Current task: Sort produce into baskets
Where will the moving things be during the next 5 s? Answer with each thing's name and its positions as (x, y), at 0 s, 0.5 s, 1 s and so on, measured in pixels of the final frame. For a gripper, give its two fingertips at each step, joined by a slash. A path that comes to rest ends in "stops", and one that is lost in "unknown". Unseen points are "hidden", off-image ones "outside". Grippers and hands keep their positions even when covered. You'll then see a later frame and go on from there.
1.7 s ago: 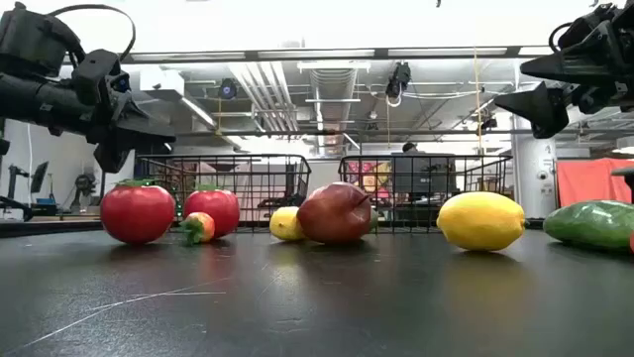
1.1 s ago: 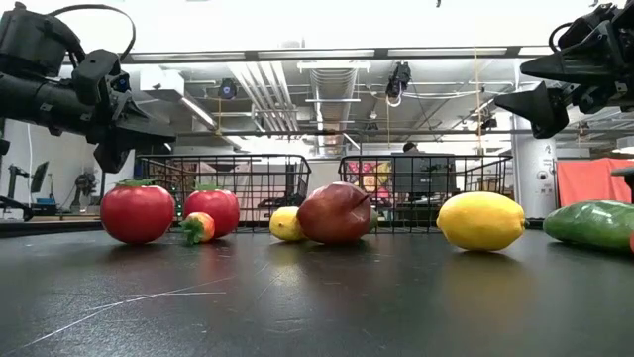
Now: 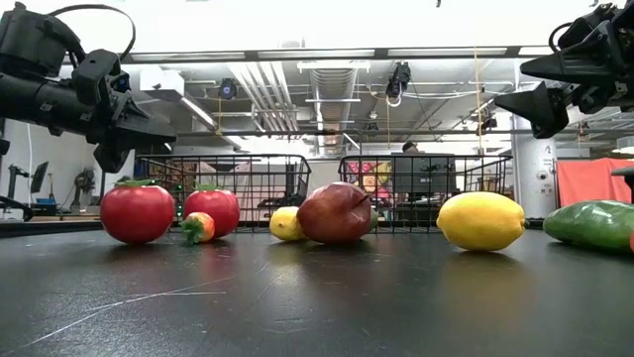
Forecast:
left gripper: (176, 138)/(164, 145) (176, 138)/(164, 145) (178, 125)/(165, 131) (181, 109)/(166, 113) (183, 93)/(167, 97) (183, 77)/(171, 83) (179, 68)/(167, 70) (152, 103)/(143, 98) (155, 146)/(151, 139) (145, 166)/(148, 158) (133, 189)/(143, 181)
right gripper: (520, 67)/(494, 100) (520, 67)/(494, 100) (521, 51)/(495, 86) (522, 30)/(495, 67) (523, 11)/(496, 50) (525, 2)/(497, 38) (522, 7)/(496, 42) (503, 22)/(487, 55) (474, 30)/(463, 57) (464, 37)/(455, 64) (459, 41)/(451, 67)

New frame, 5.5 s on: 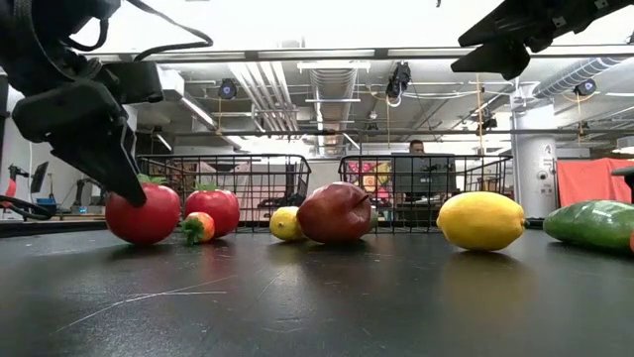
large red tomato: (143, 212) (152, 207) (166, 159) (219, 86) (239, 127) (240, 173) (238, 189) (238, 194) (239, 199) (240, 207) (244, 208)
left gripper: (140, 204)/(145, 193) (150, 201)/(153, 190) (160, 153)/(168, 145) (214, 79)/(221, 76) (238, 121)/(239, 116) (243, 169)/(238, 164) (242, 185)/(235, 180) (243, 191)/(234, 186) (244, 196)/(234, 191) (244, 206)/(235, 199) (248, 206)/(238, 199)

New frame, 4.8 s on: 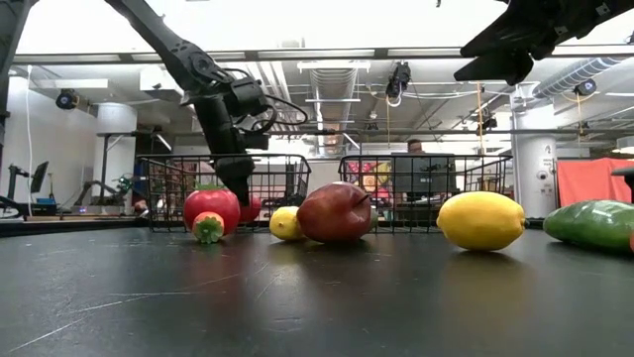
large yellow lemon: (480, 221) (480, 221) (480, 221) (480, 221) (480, 221) (480, 221) (480, 221) (480, 221) (481, 221) (461, 196) (350, 90)
left gripper: (247, 206)/(238, 199) (250, 206)/(238, 198) (253, 180)/(242, 178) (268, 80)/(263, 94) (263, 62)/(263, 47) (259, 63)/(259, 48) (254, 65)/(255, 49) (243, 68)/(242, 53) (232, 56)/(228, 34) (212, 52)/(207, 30) (200, 54)/(196, 33)
right gripper: (461, 51)/(454, 75) (461, 51)/(454, 75) (459, 52)/(454, 76) (447, 60)/(452, 81) (436, 67)/(439, 87) (445, 98)/(456, 118) (455, 130)/(473, 148) (459, 189)/(481, 194) (461, 202)/(479, 203) (449, 179)/(462, 180) (349, 74)/(367, 81)

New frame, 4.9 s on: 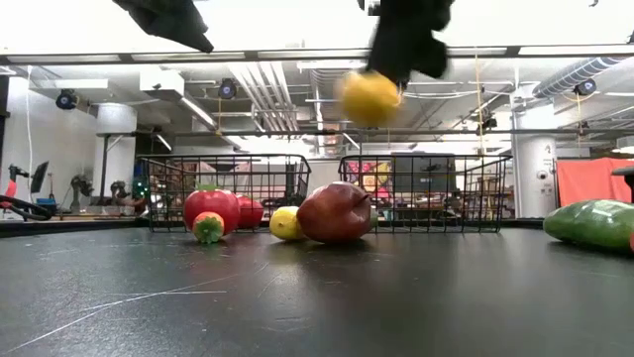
large yellow lemon: (369, 98) (270, 59) (259, 87) (248, 115) (253, 132) (255, 150) (261, 164) (267, 171) (271, 179) (269, 193) (260, 215)
left gripper: (210, 52)/(206, 31) (161, 61)/(157, 41) (159, 58)/(158, 39) (157, 55)/(160, 37) stops
right gripper: (369, 81)/(388, 87) (272, 44)/(283, 54) (259, 76)/(269, 80) (246, 108)/(256, 107) (251, 123)/(261, 123) (253, 141)/(262, 140) (258, 153)/(266, 153) (266, 164)/(273, 160) (270, 171)/(277, 166) stops

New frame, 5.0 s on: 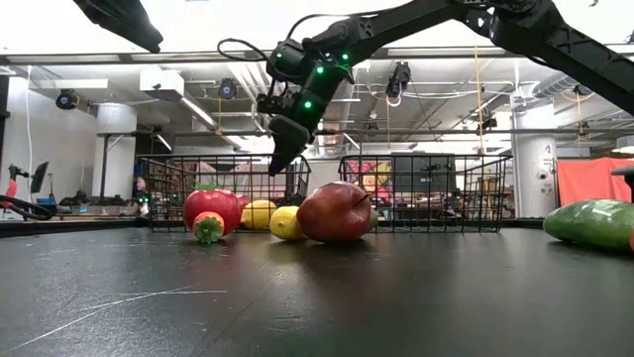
large yellow lemon: (260, 215) (266, 216) (272, 216) stops
dark purple eggplant: hidden hidden hidden hidden hidden hidden hidden hidden (8, 89) (45, 31) (107, 10)
left gripper: (157, 53)/(162, 40) outside outside outside outside outside outside outside (5, 87)/(18, 75) (38, 26)/(58, 20) outside
right gripper: (271, 176)/(279, 168) (284, 121)/(288, 111) (298, 66)/(296, 54) (302, 40)/(302, 26) (301, 32)/(302, 15) (300, 31)/(301, 14) (300, 31)/(302, 15) (299, 31)/(301, 14) (298, 28)/(299, 10) (293, 33)/(294, 16) (312, 21)/(312, 4)

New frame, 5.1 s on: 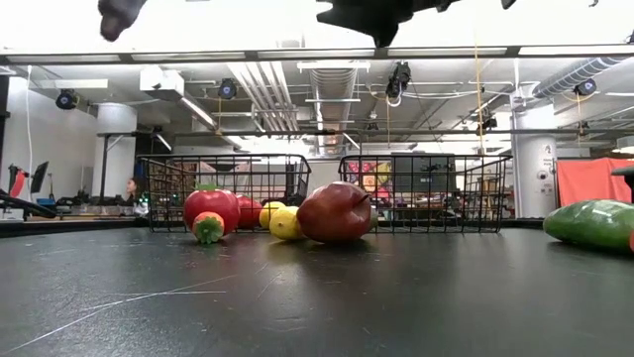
dark purple eggplant: (120, 9) (224, 5) (255, 22) (266, 26) (272, 26) (317, 48) (362, 70) (378, 110) (395, 149) (407, 174) (412, 178)
right gripper: (317, 18)/(317, 0) (314, 21)/(315, 0) (293, 31)/(290, 0) (279, 27)/(280, 1) (267, 19)/(273, 3) (318, 46)/(323, 33) (368, 72)/(373, 63) (385, 113)/(390, 104) (403, 153)/(407, 145) (415, 179)/(418, 171) (418, 183)/(422, 175)

